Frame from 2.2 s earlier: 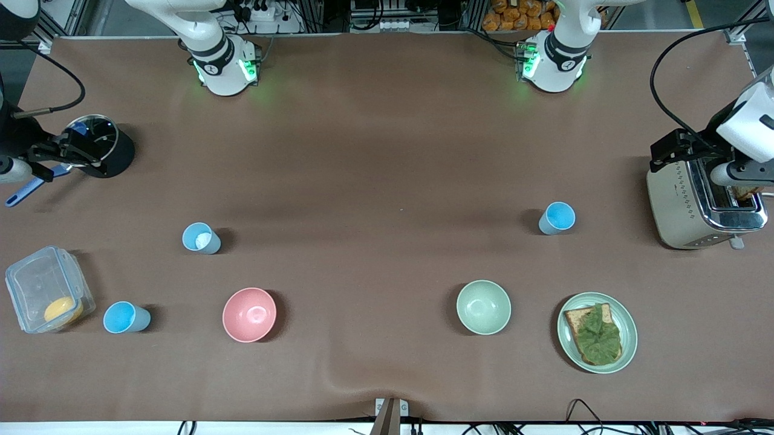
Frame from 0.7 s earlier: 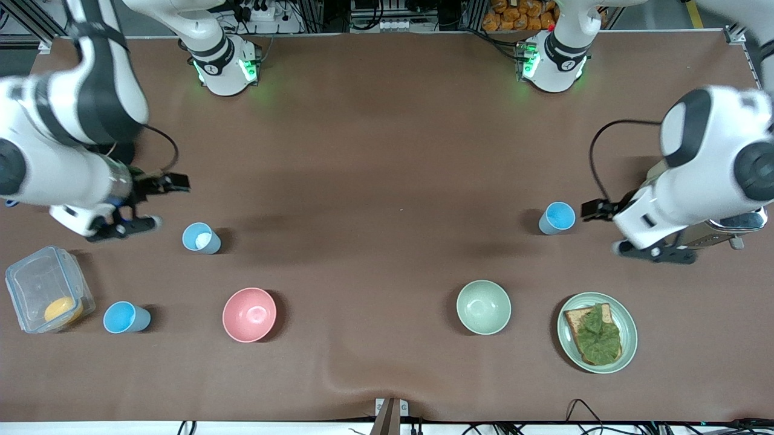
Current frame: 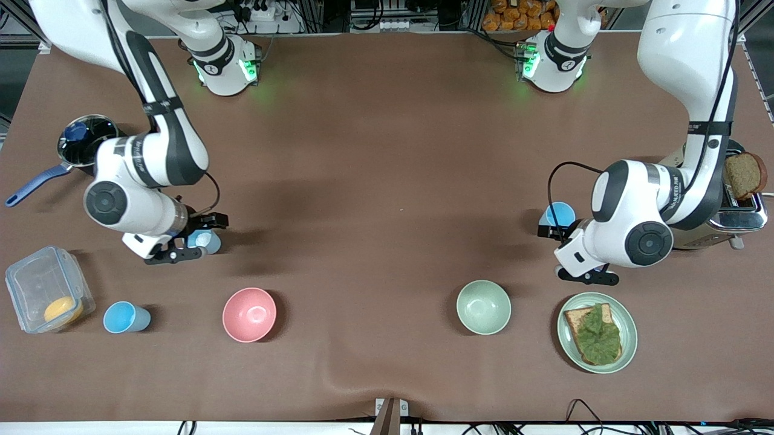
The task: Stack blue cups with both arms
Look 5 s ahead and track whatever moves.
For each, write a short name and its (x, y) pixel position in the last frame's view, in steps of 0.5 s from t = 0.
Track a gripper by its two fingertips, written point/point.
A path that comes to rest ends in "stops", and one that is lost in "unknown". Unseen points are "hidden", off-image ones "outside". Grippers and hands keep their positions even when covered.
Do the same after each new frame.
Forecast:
pale blue cup: (201, 238) (201, 238) (201, 238) (217, 234) (288, 219) (340, 213) hidden hidden (377, 201) stops
bright blue cup: (556, 219) (556, 219) (556, 219) (556, 219) (556, 220) (551, 228) (551, 236) (555, 245) (556, 248) (556, 249) (528, 243)
robot's left gripper: (545, 232)/(581, 235) (556, 228)/(590, 230) (568, 222)/(602, 223) (553, 214)/(585, 215) (553, 224)/(569, 224) (559, 224)/(560, 224) (558, 237)/(560, 237) (561, 244)/(563, 243) (563, 247)/(565, 246) stops
robot's right gripper: (188, 230)/(222, 225) (205, 234)/(230, 231) (212, 234)/(214, 234) (210, 228)/(212, 228) (297, 212)/(299, 212) (364, 197)/(365, 197) (384, 192)/(386, 192) (384, 191)/(386, 191) (382, 197)/(387, 197) (358, 199)/(388, 202) (266, 210)/(306, 210)

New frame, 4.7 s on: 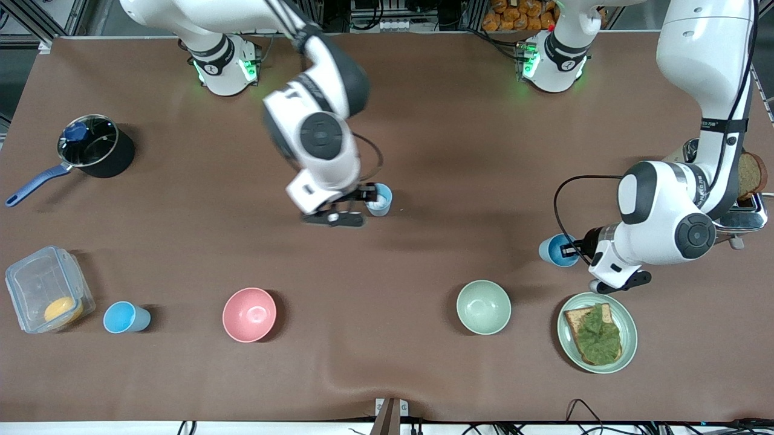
bright blue cup: (558, 250) (502, 238) (447, 225) (395, 208) (377, 198) stops
robot's left gripper: (565, 249)/(566, 248) (551, 259)/(552, 259) (475, 247)/(476, 247) (405, 204)/(407, 204) (390, 199)/(391, 199) (385, 194)/(386, 193) (383, 191)/(384, 191) (383, 185)/(384, 185) (389, 186)/(390, 185) (386, 192)/(395, 188) (381, 214)/(411, 201)
robot's right gripper: (325, 199)/(362, 202) (206, 216)/(248, 216) (101, 211)/(146, 207) (64, 200)/(109, 193) (76, 188)/(121, 180) (59, 182)/(106, 175) stops

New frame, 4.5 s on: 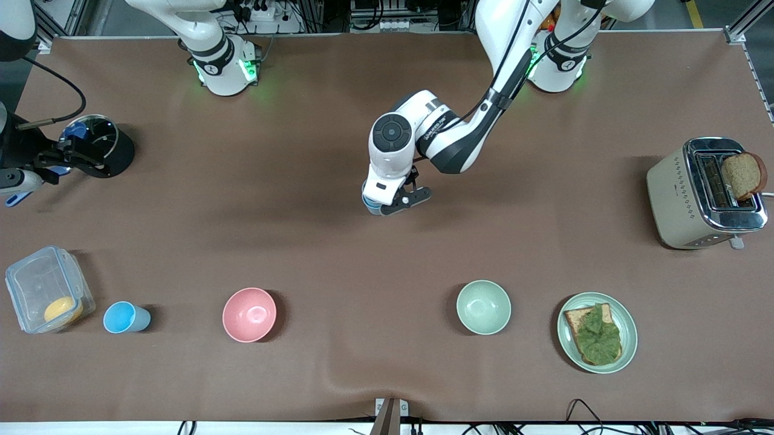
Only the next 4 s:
robot's left gripper: (385, 193)/(396, 188) (382, 216)/(413, 202) (488, 256)/(521, 237) (579, 263)/(615, 245) (628, 218)/(667, 202) (632, 172)/(677, 168) (622, 157)/(670, 158) stops

